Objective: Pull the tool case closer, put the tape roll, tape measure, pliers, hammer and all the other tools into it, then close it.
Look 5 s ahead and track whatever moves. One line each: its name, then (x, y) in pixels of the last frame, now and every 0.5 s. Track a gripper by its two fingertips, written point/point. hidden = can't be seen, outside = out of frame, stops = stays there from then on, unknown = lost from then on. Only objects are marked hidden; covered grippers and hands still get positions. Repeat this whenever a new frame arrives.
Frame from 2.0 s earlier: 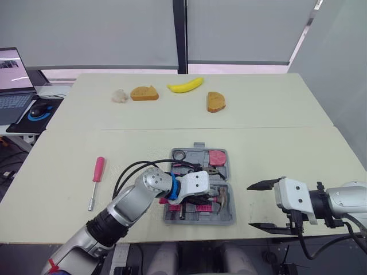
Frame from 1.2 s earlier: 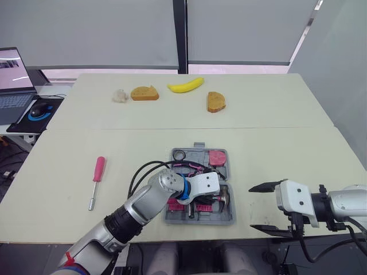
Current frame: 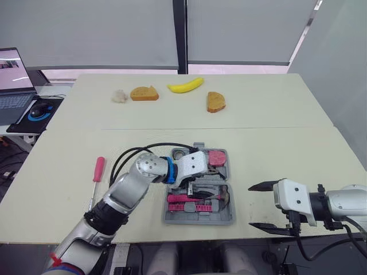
pink-handled screwdriver: (97, 179) (97, 179) (97, 179) (97, 179) (97, 179) (97, 179) (97, 179) (97, 179) (97, 179) (103, 182) (139, 179)
left gripper: (220, 174)/(214, 194) (204, 186)/(204, 197) (200, 194)/(200, 198) (192, 189)/(192, 191) (118, 165)/(129, 174) (55, 176)/(78, 184) (49, 179)/(74, 183) (72, 175)/(96, 175) (89, 174)/(109, 172) (100, 177)/(108, 176) (136, 174)/(144, 172)
right gripper: (248, 190)/(248, 223) (249, 189)/(249, 223) (249, 190)/(250, 223) (249, 187)/(249, 220) (272, 171)/(269, 202) (279, 162)/(276, 193) (272, 161)/(271, 191) (243, 158)/(245, 191) (227, 157)/(230, 192) (224, 157)/(227, 192) (224, 159)/(227, 194)

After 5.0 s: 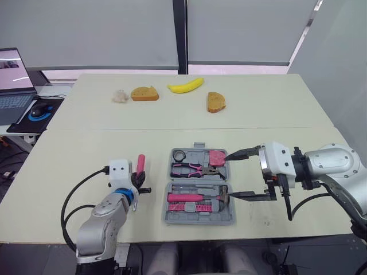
pink-handled screwdriver: (139, 179) (144, 183) (144, 183) (144, 183) (143, 184) (141, 185) (141, 183) (137, 178) (136, 182) (136, 181) (127, 186)
left gripper: (136, 174)/(144, 172) (142, 177)/(150, 176) (136, 179)/(153, 178) (142, 154)/(147, 177) (149, 163)/(136, 178) (150, 176)/(138, 179) (143, 175)/(136, 178) (140, 172)/(133, 175) (139, 176)/(132, 181) (138, 177)/(133, 183) (127, 182)/(130, 188)
right gripper: (224, 159)/(227, 194) (225, 162)/(228, 197) (228, 166)/(232, 200) (228, 164)/(227, 197) (221, 166)/(216, 199) (219, 169)/(214, 203) (219, 170)/(215, 204) (217, 166)/(213, 199) (216, 170)/(211, 203) (213, 173)/(210, 205) (210, 172)/(208, 203)

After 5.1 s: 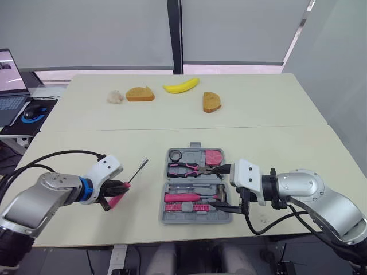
pink-handled screwdriver: (125, 187) (130, 184) (131, 185) (131, 185) (131, 185) (131, 185) (131, 183) (161, 190) (194, 218) (196, 214) (200, 215)
left gripper: (124, 183)/(129, 189) (127, 180)/(134, 182) (125, 183)/(140, 184) (123, 183)/(144, 184) (123, 180)/(146, 179) (124, 182)/(146, 182) (127, 182)/(136, 183) (159, 186)/(163, 194) (192, 216)/(193, 224) (195, 212)/(195, 219) (199, 212)/(200, 220)
right gripper: (210, 171)/(208, 203) (205, 171)/(204, 204) (203, 172)/(203, 205) (203, 172)/(203, 205) (203, 172)/(203, 205) (203, 172)/(203, 205) (203, 172)/(203, 205) (225, 182)/(225, 217) (244, 198)/(247, 235) stops

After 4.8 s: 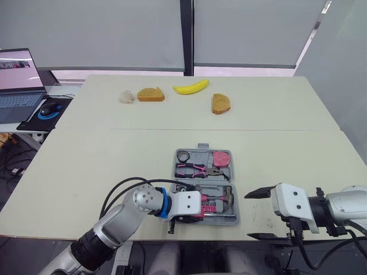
pink-handled screwdriver: (201, 215) (199, 215) (199, 216) (199, 216) (199, 217) (199, 217) (199, 217) (199, 217) (199, 217) (199, 217) (198, 225)
left gripper: (200, 213)/(200, 220) (199, 212)/(200, 219) (200, 209)/(200, 222) (200, 206)/(200, 226) (193, 196)/(193, 215) (196, 211)/(196, 216) (196, 214)/(196, 217) (181, 196)/(181, 199) (166, 178)/(166, 180) (174, 180)/(173, 182) (175, 186)/(174, 188)
right gripper: (244, 197)/(247, 234) (244, 196)/(247, 233) (243, 196)/(246, 232) (243, 195)/(246, 232) (242, 196)/(245, 233) (240, 194)/(242, 231) (240, 194)/(241, 231) (239, 188)/(239, 208) (237, 181)/(236, 184) (230, 182)/(230, 183) (229, 187)/(229, 189)

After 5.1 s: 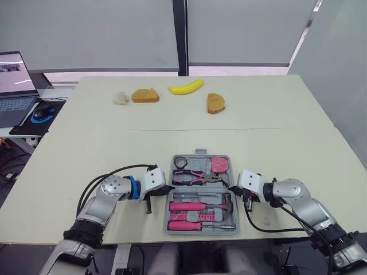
pink-handled screwdriver: (197, 226) (196, 233) (196, 233) (196, 233) (196, 233) (196, 233) (196, 233) (195, 233) (192, 234) (189, 234) (188, 235)
grey tool case: (201, 195) (199, 200) (199, 200) (199, 200) (199, 200) (199, 200) (199, 200) (197, 200) (194, 200) (190, 199) (188, 200)
pink-handled hammer: (201, 206) (199, 211) (199, 211) (199, 211) (199, 211) (199, 211) (199, 211) (197, 212) (194, 212) (192, 213) (190, 213)
pink and black pliers: (196, 178) (194, 182) (194, 182) (194, 182) (194, 182) (194, 182) (194, 182) (191, 182) (187, 183) (182, 183) (179, 184)
pink tape measure: (220, 164) (217, 168) (217, 168) (217, 168) (217, 168) (217, 168) (217, 168) (214, 167) (210, 165) (205, 163) (204, 164)
black tape roll: (181, 163) (177, 167) (177, 167) (177, 167) (177, 167) (177, 167) (177, 167) (174, 167) (169, 167) (164, 167) (158, 169)
left gripper: (175, 187)/(174, 189) (172, 193)/(171, 195) (171, 193)/(170, 195) (163, 191)/(163, 192) (185, 215)/(185, 217) (194, 222)/(193, 224) (195, 222)/(195, 224) (194, 223)/(193, 225) (191, 224)/(190, 226) (188, 225)/(186, 227) (185, 226)/(183, 228)
right gripper: (228, 188)/(228, 190) (226, 191)/(226, 193) (225, 191)/(225, 193) (246, 187)/(246, 188) (245, 190)/(245, 192) (241, 188)/(241, 190) (233, 174)/(233, 175) (221, 167)/(221, 168) (212, 165)/(212, 166) (203, 162)/(202, 164) (204, 154)/(198, 167)

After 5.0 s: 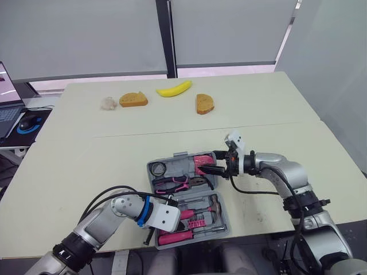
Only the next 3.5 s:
grey tool case: (188, 200) (188, 202) (194, 211) (196, 219) (197, 219) (200, 217) stops
pink tape measure: (204, 164) (208, 171) hidden hidden hidden hidden hidden hidden
left gripper: (185, 226)/(183, 228) (176, 230)/(175, 232) (127, 237)/(127, 239) (140, 217)/(139, 219) (156, 218)/(155, 221) (163, 213)/(163, 216) (162, 211)/(161, 214) (152, 214)/(151, 216)
right gripper: (204, 154)/(198, 167) (205, 158)/(200, 181) (220, 177)/(220, 207) (250, 190)/(253, 219) (237, 202)/(239, 215) (236, 207)/(236, 211) (238, 207)/(239, 210) (249, 204)/(249, 207)

